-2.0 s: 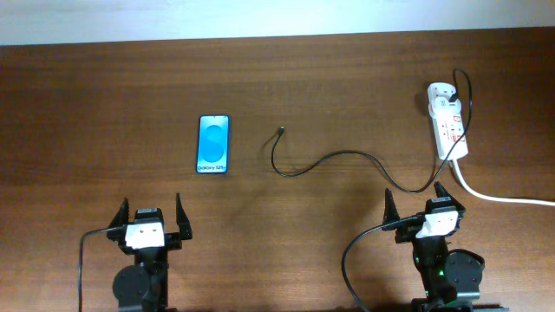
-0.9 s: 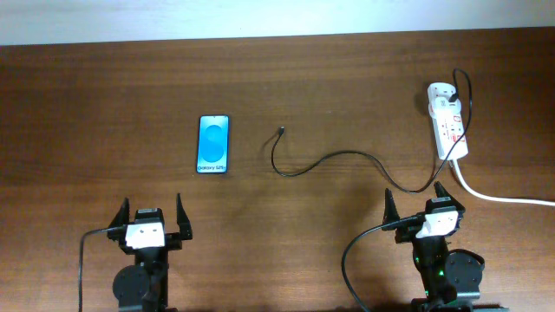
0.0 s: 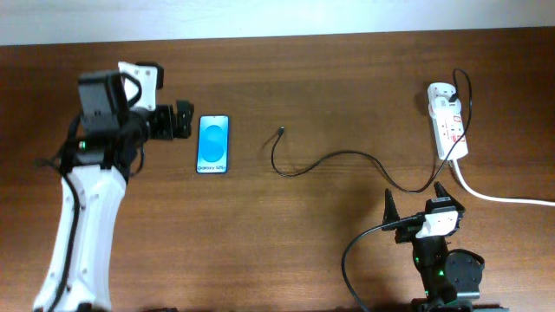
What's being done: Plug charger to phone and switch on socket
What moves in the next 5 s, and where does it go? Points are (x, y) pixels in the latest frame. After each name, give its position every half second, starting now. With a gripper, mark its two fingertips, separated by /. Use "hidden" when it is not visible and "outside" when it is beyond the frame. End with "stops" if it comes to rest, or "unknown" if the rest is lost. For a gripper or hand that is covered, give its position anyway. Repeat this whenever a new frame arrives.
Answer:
blue-screen Galaxy phone: (212, 144) (212, 144) (212, 144) (212, 144) (212, 141) (212, 135) (218, 133) (231, 134) (247, 129) (263, 115) (266, 93)
robot's left gripper: (147, 111)/(190, 114) (179, 127)/(217, 128) (194, 134)/(232, 134) (195, 143)/(231, 144) (196, 145)/(229, 145) (199, 146)/(227, 146) (207, 134)/(234, 131) (222, 141)/(247, 129) (251, 136)/(269, 112) (263, 133)/(275, 104) (265, 105)/(273, 73)
robot's right gripper: (388, 190)/(435, 183) (388, 190)/(435, 183) (388, 190)/(435, 183) (388, 190)/(435, 183) (388, 190)/(435, 183) (388, 190)/(435, 183) (388, 190)/(435, 183) (388, 190)/(435, 183) (387, 190)/(432, 183) (385, 185)/(428, 178) (348, 157)/(379, 147)

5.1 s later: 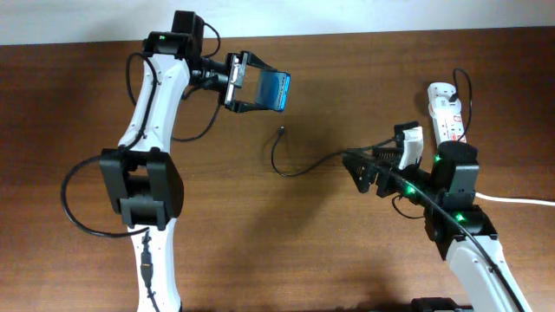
blue-screen Galaxy phone: (267, 89) (278, 109) (288, 126) (296, 127) (301, 126) (308, 125) (319, 95) (331, 65) (305, 59) (272, 50) (244, 47)
robot's left gripper: (268, 105)/(275, 71) (278, 136)/(295, 111) (279, 136)/(297, 111) (291, 141)/(310, 116) (293, 137)/(311, 112) (286, 138)/(312, 106) (285, 87)/(298, 62) (297, 71)/(306, 51) (318, 65)/(324, 51) (322, 52)/(322, 51) (222, 50)/(222, 49)
robot's right gripper: (345, 159)/(373, 152) (319, 123)/(335, 129) (301, 128)/(312, 134) (299, 128)/(305, 132) (307, 125)/(308, 125) (312, 125)/(312, 125) (345, 84)/(345, 84) (335, 66)/(335, 66) (319, 71)/(319, 71) (319, 62)/(317, 75) (319, 104)/(343, 125)

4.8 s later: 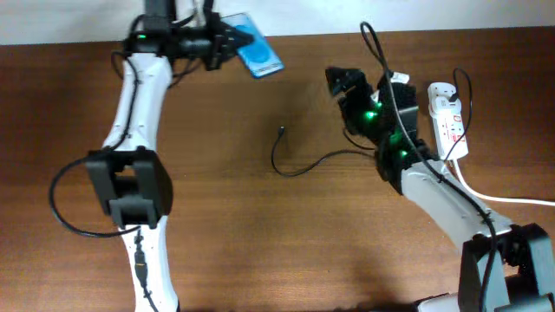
blue-screen Galaxy phone: (252, 45) (233, 50) (213, 55) (223, 58) (240, 62) (258, 66) (273, 62) (266, 52) (257, 41) stops
black charger cable: (378, 161) (378, 161) (378, 161) (386, 161) (395, 160) (404, 159) (377, 161) (370, 157) (364, 153) stops
robot's left gripper: (258, 39)/(258, 39) (219, 50)/(219, 50) (210, 49)/(211, 49) (211, 50)/(211, 50) (211, 51)/(211, 50) (253, 57)/(253, 57) (278, 58)/(278, 58) (249, 29)/(249, 29) (259, 30)/(259, 29) stops
robot's right gripper: (328, 70)/(339, 98) (278, 115)/(306, 123) (275, 130)/(287, 136) (273, 131)/(280, 136) (275, 136)/(275, 136) (335, 101)/(335, 101) (280, 131)/(280, 131) (274, 98)/(274, 98) (266, 97)/(266, 97) stops

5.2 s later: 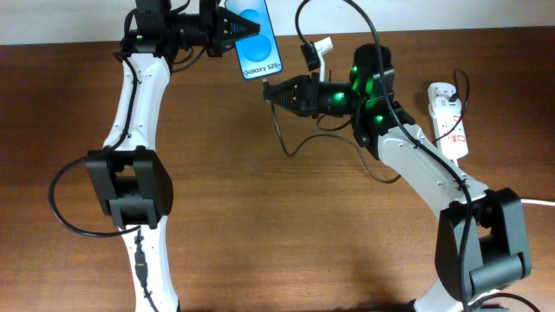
blue-screen Galaxy phone: (254, 39) (255, 39) (256, 40) (255, 39) (254, 38) (252, 37) (257, 39) (259, 39) (262, 39) stops
robot's left gripper: (258, 29)/(258, 29) (258, 29)/(258, 29) (260, 30)/(260, 30) (260, 30)/(260, 30) (260, 30)/(260, 29) (257, 28)/(257, 28) (263, 30)/(263, 30) (264, 30)/(264, 30) (267, 31)/(267, 30) (270, 30)/(270, 30) (271, 28)/(271, 28)
robot's right gripper: (267, 94)/(267, 94) (269, 93)/(269, 93) (269, 92)/(269, 92) (269, 92)/(269, 92) (269, 93)/(269, 93) (268, 95)/(268, 95) (268, 93)/(268, 94) (271, 92)/(271, 92) (274, 91)/(274, 91) (277, 90)/(277, 90) (278, 84)/(278, 85)

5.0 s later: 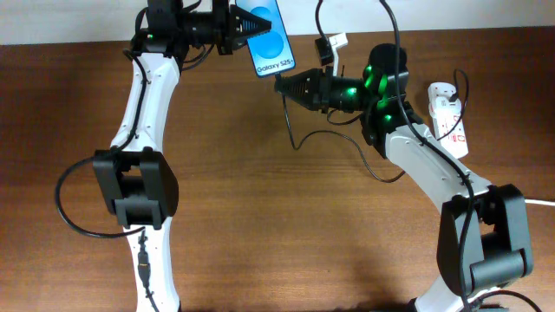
blue-screen Galaxy phone: (265, 36) (280, 50) (277, 68) (258, 106) (260, 116) (263, 127) stops
black charger cable: (363, 150) (366, 154) (369, 160) (375, 155) (375, 158) (376, 162) stops
robot's left gripper: (271, 28)/(271, 28) (284, 36)/(284, 36) (282, 61)/(282, 61) (259, 101)/(259, 100) (258, 126)/(265, 123) (237, 124)/(261, 115) (188, 57)/(225, 48) stops
robot's right gripper: (278, 84)/(278, 84) (294, 75)/(298, 81) (326, 87)/(337, 102) (338, 117)/(363, 131) (329, 123)/(357, 134) (329, 120)/(357, 131) (489, 69)/(525, 96) (518, 104)/(543, 136) (462, 119)/(489, 144) (458, 115)/(487, 138) (455, 119)/(485, 143)

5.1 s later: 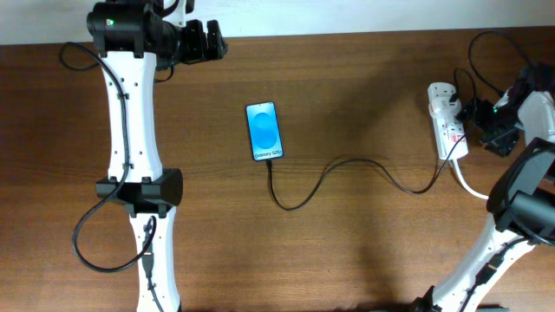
robot's left gripper: (186, 57)/(226, 49) (186, 57)/(226, 49) (186, 57)/(226, 49) (187, 57)/(226, 49) (186, 57)/(226, 49) (186, 57)/(226, 49) (176, 65)/(216, 56) (136, 90)/(183, 92) (136, 184)/(186, 187) (147, 194)/(194, 200) (147, 194)/(194, 200)
robot's right gripper: (458, 121)/(488, 146) (499, 66)/(553, 86) (468, 103)/(528, 115) (418, 138)/(472, 136) (394, 183)/(439, 180) (391, 188)/(435, 185) stops

